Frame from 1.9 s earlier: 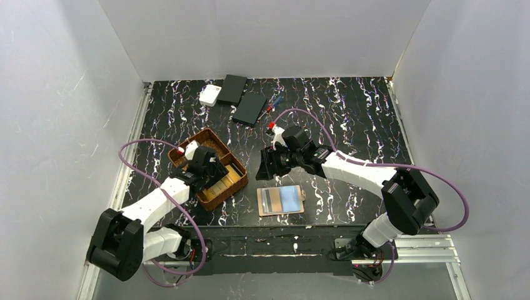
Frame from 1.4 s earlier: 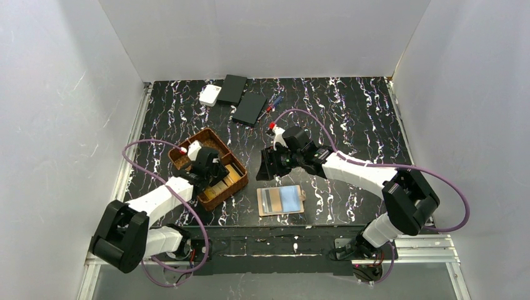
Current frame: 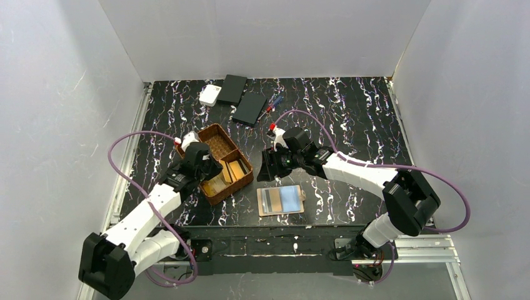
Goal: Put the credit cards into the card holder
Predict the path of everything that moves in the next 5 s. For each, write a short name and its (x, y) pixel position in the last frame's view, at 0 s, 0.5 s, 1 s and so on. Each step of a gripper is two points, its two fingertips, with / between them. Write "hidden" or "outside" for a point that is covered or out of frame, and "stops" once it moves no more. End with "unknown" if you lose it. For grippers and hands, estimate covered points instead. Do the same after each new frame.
orange credit card: (226, 172) (223, 165) (224, 161) (223, 160) (227, 158) (233, 151) (233, 150) (233, 150) (229, 152) (226, 155) (223, 158)
robot's left gripper: (219, 165)/(220, 164) (216, 157)/(217, 156) (219, 154)/(220, 153) (215, 161)/(221, 156) (213, 168)/(222, 158) (219, 159)/(221, 153) (222, 157)/(223, 154) (224, 158)/(225, 157) (225, 158)/(225, 157) (219, 162)/(219, 161) (211, 170)/(212, 170)
robot's right gripper: (257, 178)/(267, 174) (238, 168)/(249, 165) (227, 159)/(232, 161) (226, 156)/(226, 156) (228, 158)/(228, 158) (238, 148)/(238, 148) (237, 146)/(237, 146) (236, 147)/(236, 147) (235, 146)/(235, 146) (234, 151)/(234, 152) (234, 159)/(235, 162)

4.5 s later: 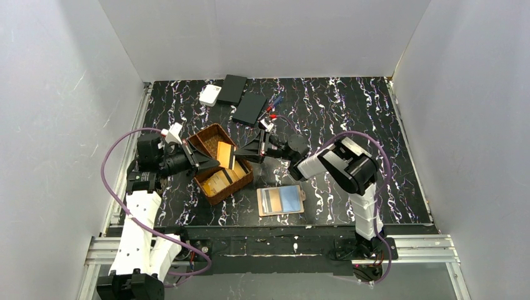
robot's left gripper: (219, 162)/(219, 162) (211, 170)/(212, 170) (216, 169)/(217, 168) (217, 163)/(218, 162) (217, 163)/(218, 162) (212, 173)/(219, 168) (204, 170)/(213, 160) (212, 161)/(214, 155) stops
robot's right gripper: (234, 152)/(234, 152) (234, 160)/(235, 162) (226, 162)/(231, 165) stops

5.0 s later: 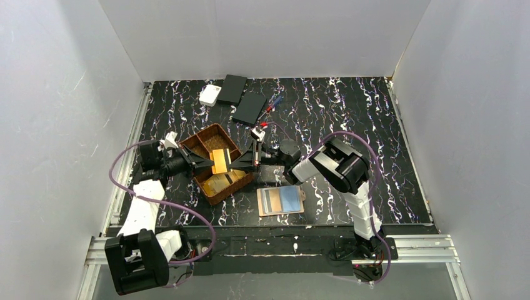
orange credit card: (220, 161) (211, 162) (208, 162) (232, 158) (253, 157) (261, 161) (274, 166) (285, 183) (291, 195) (286, 198) (284, 198)
robot's left gripper: (214, 163)/(214, 162) (194, 166)/(195, 166) (210, 157)/(210, 156) (242, 154)/(242, 154) (247, 155)/(248, 155) (254, 157)/(254, 156) (252, 175)/(257, 172) (259, 191)/(267, 190) (267, 202)/(272, 202) (264, 203)/(268, 202) (264, 202)/(267, 202)
robot's right gripper: (230, 165)/(230, 165) (231, 167)/(232, 168) (239, 164)/(246, 163) (256, 163)/(260, 164) (264, 154)/(264, 155) (265, 157)/(265, 157) (287, 162)/(287, 162) (298, 189)/(298, 189) (291, 194)/(291, 194) (288, 196)/(288, 196) (282, 196)/(282, 196)

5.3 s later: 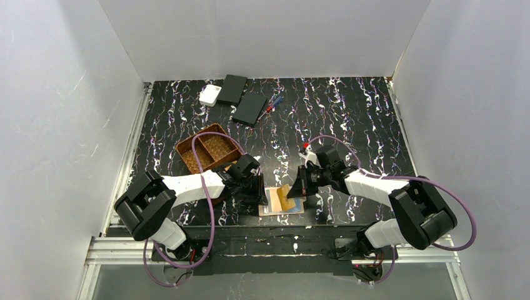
orange credit card: (286, 197) (287, 204) (290, 207) (291, 209) (290, 208) (287, 206) (283, 200) (281, 197) stops
robot's right gripper: (287, 196)/(287, 196) (290, 201)/(290, 201) (292, 205)/(292, 205) (293, 207)/(293, 207) (292, 207)/(292, 207) (289, 204)/(289, 204) (285, 197)/(285, 197) (282, 193)/(282, 193) stops

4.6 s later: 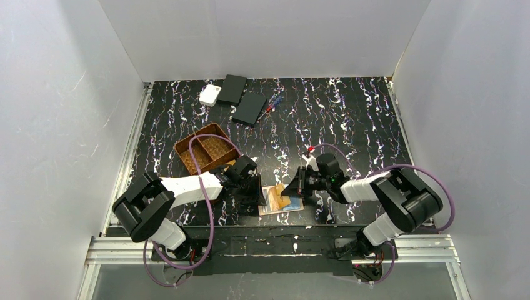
tan and blue card holder: (280, 199) (280, 199) (281, 200) (281, 200) (282, 200) (283, 200) (285, 201) (286, 202) (286, 202) (288, 202) (291, 202)
robot's left gripper: (263, 204)/(265, 203) (263, 204)/(265, 203) (263, 204)/(265, 203) (260, 206)/(263, 206) (258, 207)/(261, 207) (261, 209)/(264, 209) (262, 209)/(264, 209) (260, 204)/(265, 205) (269, 202)/(274, 202) (276, 206)/(281, 205) (275, 207)/(280, 207)
robot's right gripper: (282, 193)/(282, 193) (283, 193)/(283, 193) (284, 194)/(284, 194) (285, 193)/(288, 194) (287, 195)/(291, 195) (284, 197)/(284, 197) (279, 200)/(279, 200) (279, 191)/(287, 189) (290, 201)/(292, 200) (302, 195)/(304, 194) (285, 194)/(290, 192)

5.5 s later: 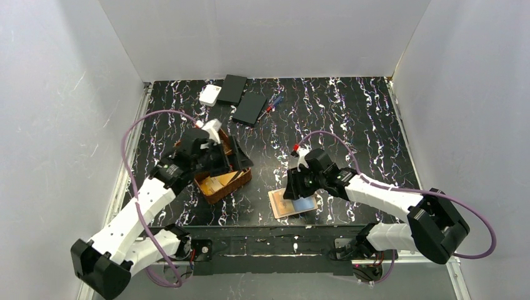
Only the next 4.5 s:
robot's left gripper: (233, 169)/(253, 163) (222, 174)/(237, 164) (228, 173)/(234, 168) (230, 169)/(235, 166) (232, 165)/(236, 162) (220, 164)/(234, 158) (218, 182)/(235, 176) (224, 175)/(241, 168) stops

